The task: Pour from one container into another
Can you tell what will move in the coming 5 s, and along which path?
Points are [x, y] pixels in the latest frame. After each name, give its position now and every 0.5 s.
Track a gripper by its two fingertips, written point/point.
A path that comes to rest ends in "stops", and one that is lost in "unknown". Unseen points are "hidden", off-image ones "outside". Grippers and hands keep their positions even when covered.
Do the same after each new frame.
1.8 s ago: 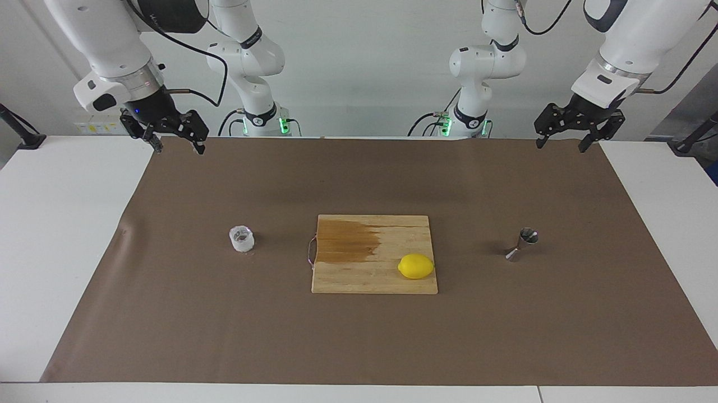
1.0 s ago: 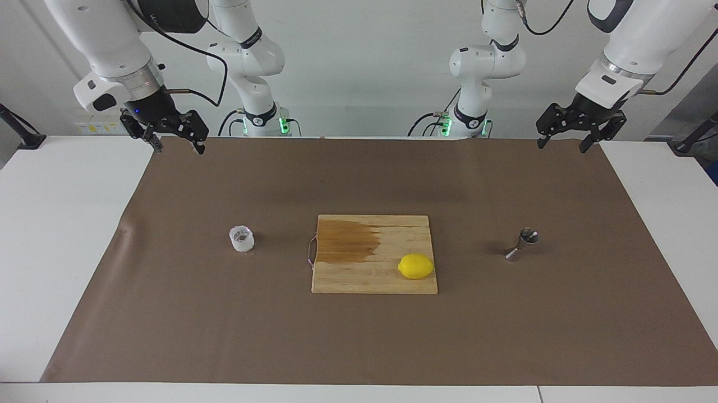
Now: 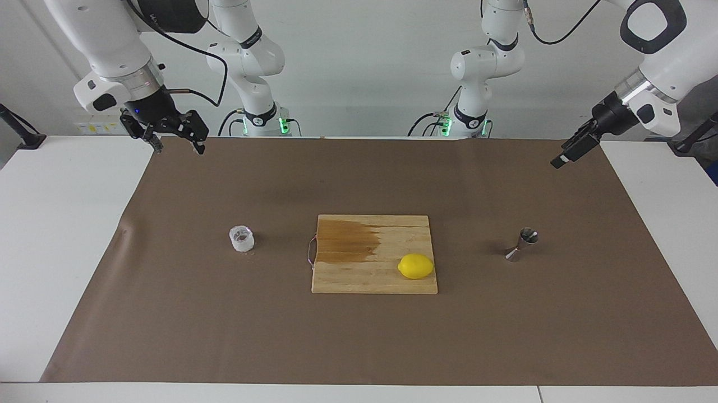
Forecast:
robot's left gripper: [556, 164]/[566, 148] [576, 184]/[561, 159] [588, 210]/[558, 185] [577, 223]/[547, 205] [559, 231]/[530, 216] [556, 235]/[526, 220] [553, 239]/[522, 225] [545, 241]/[514, 228] [543, 242]/[516, 230] [537, 242]/[521, 235] [539, 242]/[523, 235]

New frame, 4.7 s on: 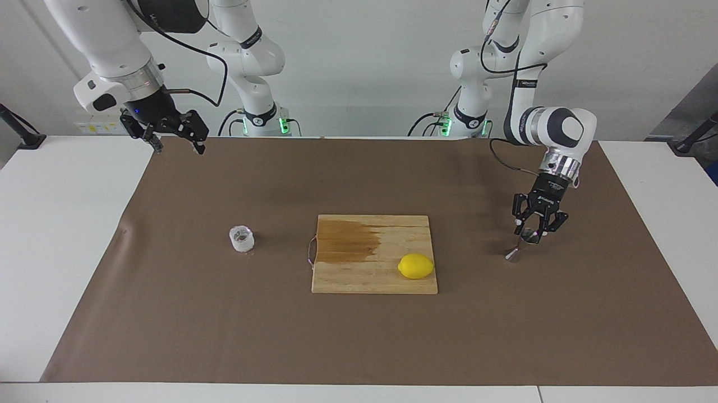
metal jigger: [521, 244] [519, 245] [518, 246] [435, 235] [384, 232] [359, 233] [350, 232] stops
robot's left gripper: [537, 242]/[521, 235] [543, 242]/[526, 235] [501, 240]/[483, 229] [435, 232]/[419, 221] [394, 228]/[378, 218] [367, 233]/[353, 222] [354, 232]/[341, 221] [351, 231]/[338, 221] [352, 232]/[339, 221] [360, 234]/[336, 215] [369, 228]/[340, 208]
robot's right gripper: [162, 149]/[201, 151] [162, 149]/[201, 151] [162, 149]/[201, 151] [162, 149]/[201, 151] [162, 149]/[201, 151] [162, 149]/[201, 151] [162, 149]/[201, 151] [162, 149]/[201, 151] [162, 149]/[201, 151] [173, 151]/[211, 152] [173, 167]/[212, 154]

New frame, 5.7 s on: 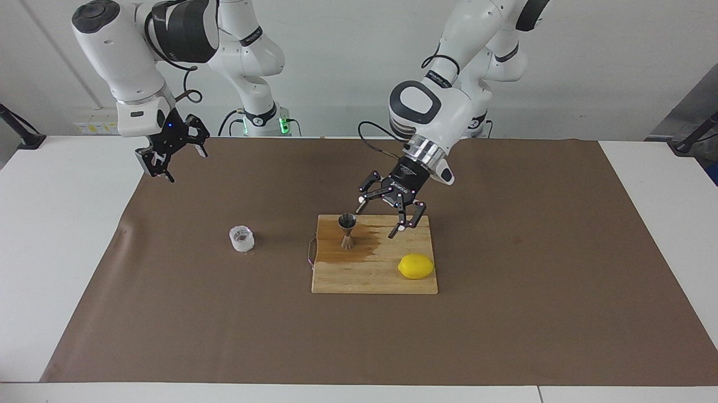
small clear cup: [241, 238] [241, 238] [241, 238] [241, 238] [241, 238] [244, 237] [256, 231] [290, 219] [318, 209] [329, 209] [331, 209]
robot's left gripper: [400, 246]/[373, 220] [403, 244]/[401, 222] [420, 237]/[437, 219] [467, 234]/[496, 222] [522, 222]/[554, 212] [553, 182]/[587, 173] [572, 164]/[610, 157] [549, 159]/[588, 155] stops
robot's right gripper: [172, 186]/[198, 160] [192, 217]/[203, 187] [220, 237]/[225, 208] [241, 250]/[244, 222] [244, 254]/[248, 227] [249, 249]/[251, 234] [271, 242]/[273, 225] [302, 225]/[306, 208] [322, 225]/[327, 208] stops

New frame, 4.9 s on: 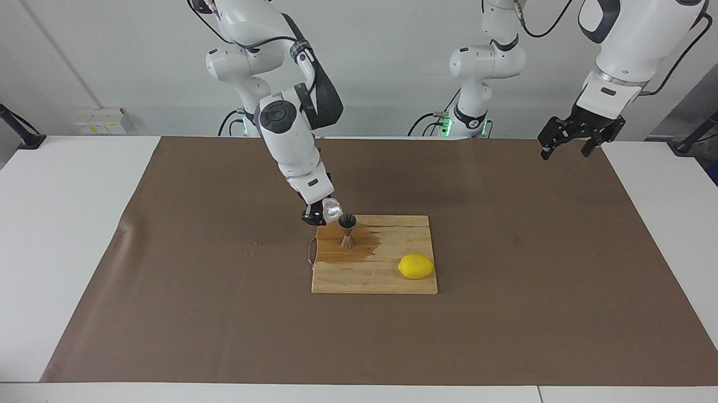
small clear cup: [331, 209] [332, 207] [333, 205] [333, 207] [333, 209] [326, 211] [305, 217] [269, 230] [251, 240] stops
robot's right gripper: [323, 225]/[329, 209] [322, 221]/[329, 207] [325, 219]/[332, 205] [324, 220]/[331, 206] [328, 225]/[334, 209] [323, 227]/[327, 211] [283, 238]/[286, 222] [256, 246]/[259, 232] [255, 256]/[259, 235] [250, 232]/[259, 204] [232, 223]/[251, 198]

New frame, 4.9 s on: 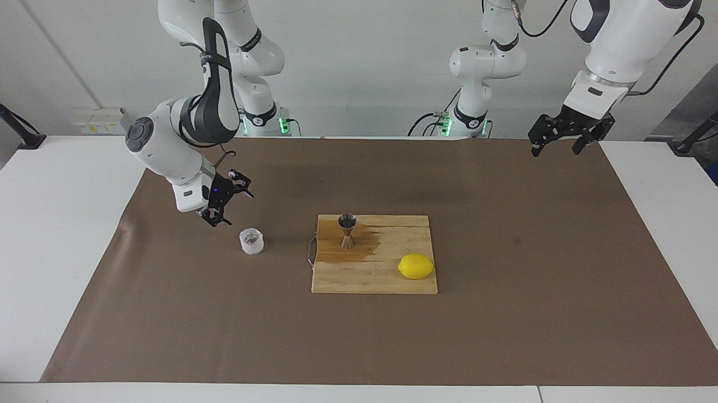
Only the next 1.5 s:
robot's right gripper: [235, 224]/[252, 197] [209, 213]/[238, 200] [198, 186]/[232, 184] [169, 149]/[209, 147]

